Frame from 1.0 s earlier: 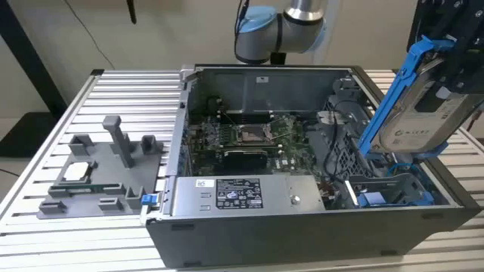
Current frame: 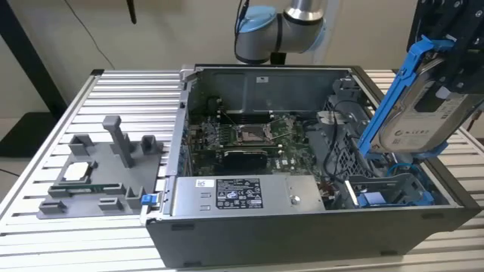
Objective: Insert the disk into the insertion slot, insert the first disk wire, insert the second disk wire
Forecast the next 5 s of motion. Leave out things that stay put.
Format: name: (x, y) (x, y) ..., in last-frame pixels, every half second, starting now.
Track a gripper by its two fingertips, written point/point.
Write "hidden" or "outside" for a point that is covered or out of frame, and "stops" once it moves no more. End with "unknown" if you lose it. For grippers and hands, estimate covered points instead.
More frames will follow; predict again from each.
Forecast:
hard disk in blue caddy: (422, 103) (423, 104) (423, 106) (424, 107) (424, 109) (424, 112) (423, 115) (423, 119) (422, 122) (421, 125) (420, 128)
gripper: (418, 103)/(418, 103) (418, 104)/(418, 104) (419, 107)/(419, 107) (420, 109)/(420, 109) (421, 110)/(421, 110) (421, 112)/(421, 112) (420, 115)/(420, 115) (420, 119)/(420, 119) (419, 122)/(419, 122) (418, 125)/(418, 125) (417, 128)/(417, 128)

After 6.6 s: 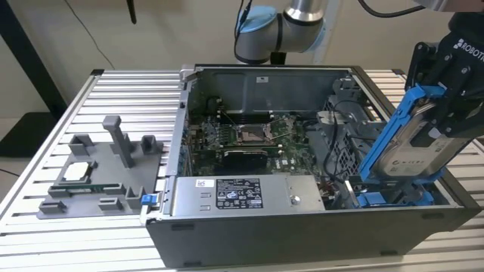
hard disk in blue caddy: (415, 137) (415, 137) (414, 139) (410, 144) (408, 148) (405, 151) (403, 154) (400, 157) (398, 161) (396, 164) (391, 171)
gripper: (414, 137)/(414, 137) (414, 137)/(414, 137) (413, 138)/(413, 138) (410, 142)/(410, 142) (407, 147)/(407, 147) (404, 150)/(404, 150) (402, 153)/(402, 153) (399, 154)/(399, 154) (396, 158)/(396, 158) (392, 162)/(392, 162) (383, 133)/(415, 180)

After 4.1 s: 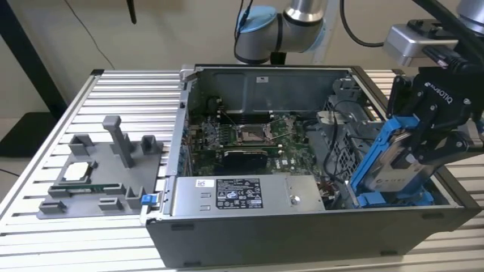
hard disk in blue caddy: (397, 162) (395, 165) (388, 176) (374, 201) stops
gripper: (395, 159)/(395, 159) (392, 163)/(392, 163) (383, 133)/(416, 179) (384, 130)/(417, 176) (385, 123)/(415, 170) (383, 120)/(412, 166) (379, 118)/(406, 163) (379, 120)/(406, 164) (387, 145)/(387, 145) stops

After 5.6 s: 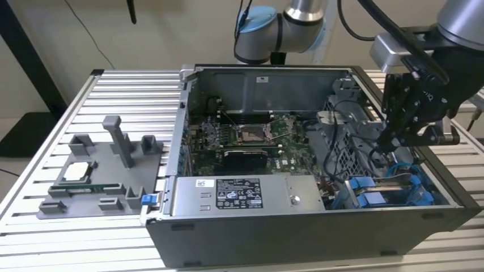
black disk wire: (371, 146) (372, 149) (374, 151) (375, 152) (376, 153) stops
gripper: (386, 145)/(386, 145) (390, 153)/(390, 153) (392, 155)/(392, 155) (394, 158)/(394, 158) (396, 163)/(396, 163) (396, 165)/(396, 165) (397, 167)/(397, 167) (399, 167)/(399, 167) (402, 168)/(402, 168) stops

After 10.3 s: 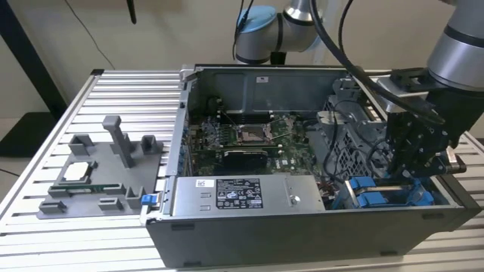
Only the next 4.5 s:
gripper: (386, 151)/(416, 192) (390, 145)/(421, 187) (394, 138)/(428, 179) (395, 136)/(430, 177) (399, 135)/(433, 177) (406, 135)/(442, 176) (406, 128)/(439, 170) (409, 129)/(442, 172) stops

